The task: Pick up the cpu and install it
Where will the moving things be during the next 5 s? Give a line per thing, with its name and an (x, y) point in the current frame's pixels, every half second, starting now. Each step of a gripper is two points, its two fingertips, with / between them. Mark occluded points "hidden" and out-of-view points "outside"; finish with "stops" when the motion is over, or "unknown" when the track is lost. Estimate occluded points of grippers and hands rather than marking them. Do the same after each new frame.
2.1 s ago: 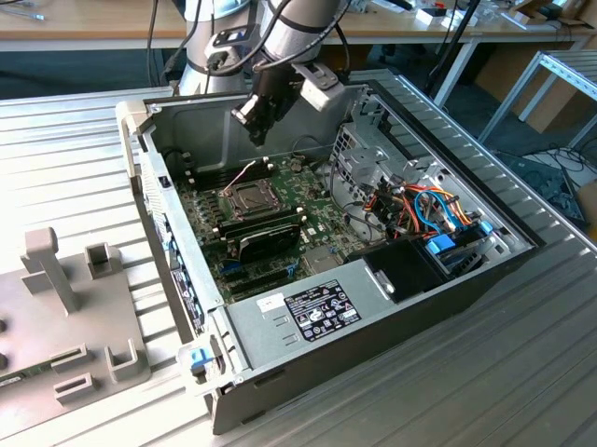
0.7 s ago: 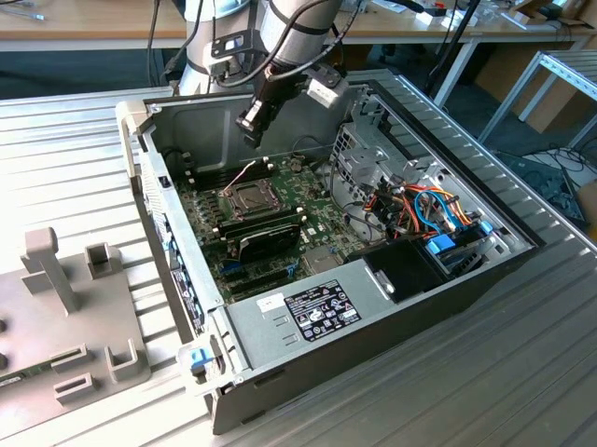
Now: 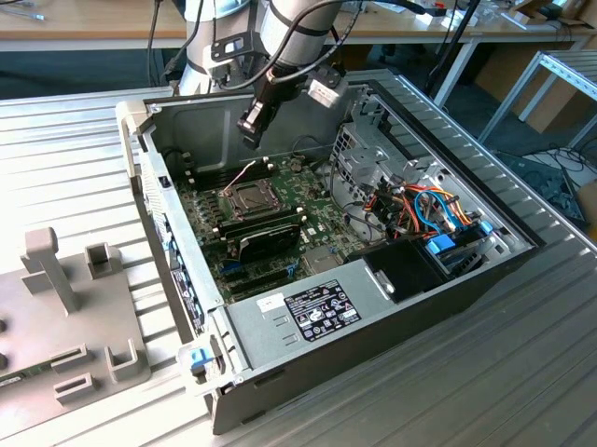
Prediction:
gripper: (249, 146)/(249, 146) (248, 150)/(248, 150) (247, 152)/(247, 152) (246, 156)/(246, 156) (242, 162)/(242, 162) (242, 162)/(242, 162) (242, 164)/(243, 164) (243, 164)/(243, 164) (246, 165)/(246, 165) (247, 168)/(247, 168) (247, 171)/(247, 171)

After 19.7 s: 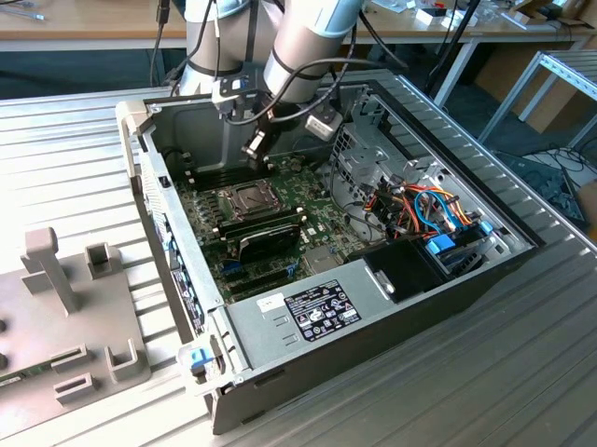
gripper: (253, 166)/(253, 166) (256, 168)/(257, 168) (260, 167)/(260, 167) (263, 162)/(263, 162) (266, 154)/(266, 154) (269, 147)/(269, 147) (270, 147)/(270, 147) (269, 145)/(269, 145) (266, 145)/(267, 145) (258, 147)/(258, 147) (258, 150)/(258, 149)

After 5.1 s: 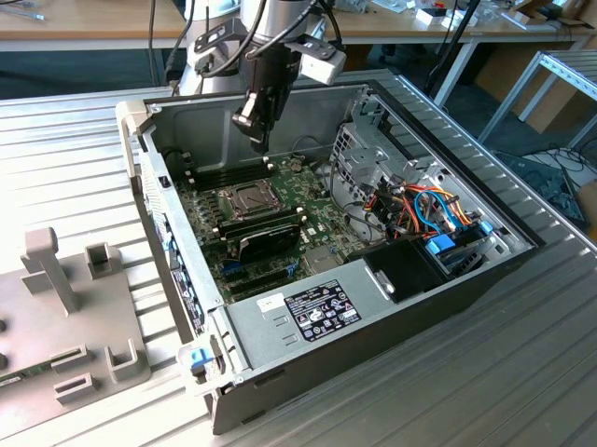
gripper: (258, 150)/(258, 150) (258, 151)/(259, 151) (258, 151)/(259, 151) (256, 151)/(257, 151) (256, 151)/(257, 151) (256, 151)/(257, 151) (257, 154)/(257, 154) (260, 159)/(260, 159) (260, 164)/(260, 164) (260, 169)/(260, 169) (259, 177)/(259, 177)

